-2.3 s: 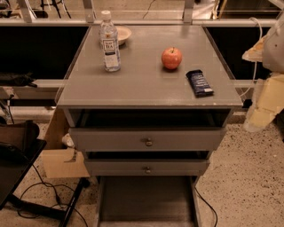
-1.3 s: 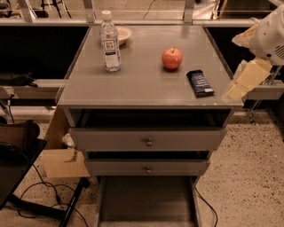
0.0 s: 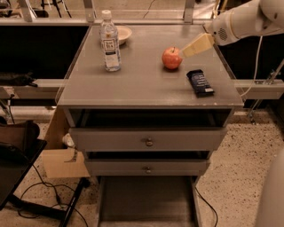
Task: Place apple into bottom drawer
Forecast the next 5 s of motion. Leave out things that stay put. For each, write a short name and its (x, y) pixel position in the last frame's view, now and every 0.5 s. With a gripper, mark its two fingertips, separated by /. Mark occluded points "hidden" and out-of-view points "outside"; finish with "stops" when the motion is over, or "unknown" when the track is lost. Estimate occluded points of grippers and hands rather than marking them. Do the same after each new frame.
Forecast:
red apple: (172, 59) (172, 59) (172, 59) (172, 59) (171, 58) (170, 57) (172, 56) (174, 53) (189, 44) (213, 55) (228, 83)
robot gripper: (180, 54)/(204, 26) (173, 54)/(194, 30) (166, 53)/(185, 34) (156, 58)/(177, 39) (152, 60)/(170, 44) (151, 61)/(165, 50) (154, 59)/(165, 50) (158, 56)/(168, 47) (173, 46)/(182, 37) (195, 57)/(207, 45) (209, 85)/(223, 70)

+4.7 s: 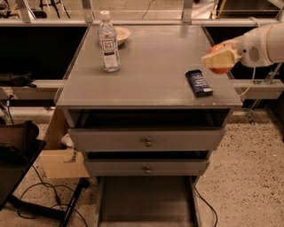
red apple: (221, 59) (225, 98) (223, 124) (221, 142) (210, 167) (198, 192) (194, 200) (183, 197) (172, 193) (170, 195) (168, 200)
robot gripper: (202, 61)/(215, 48) (207, 100)/(220, 84) (206, 125)/(218, 109) (205, 144)/(216, 127) (195, 169)/(205, 153) (185, 194)/(194, 178) (182, 203)/(191, 187) (172, 199)/(181, 185) (162, 196)/(170, 184) (160, 197)/(168, 185) (159, 201)/(168, 191)

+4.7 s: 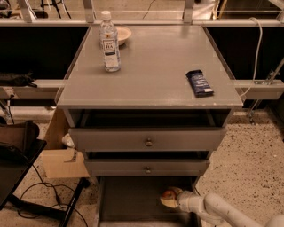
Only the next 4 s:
red apple: (169, 197) (167, 202) (167, 203) (167, 203) (166, 204) (166, 205) stops
robot gripper: (160, 199)/(168, 188) (159, 203)/(167, 193) (158, 204)/(167, 194) (158, 204)/(168, 194) (157, 204)/(168, 195) (157, 210)/(173, 195) (158, 215)/(178, 195) (163, 220)/(183, 197) (177, 225)/(187, 203)

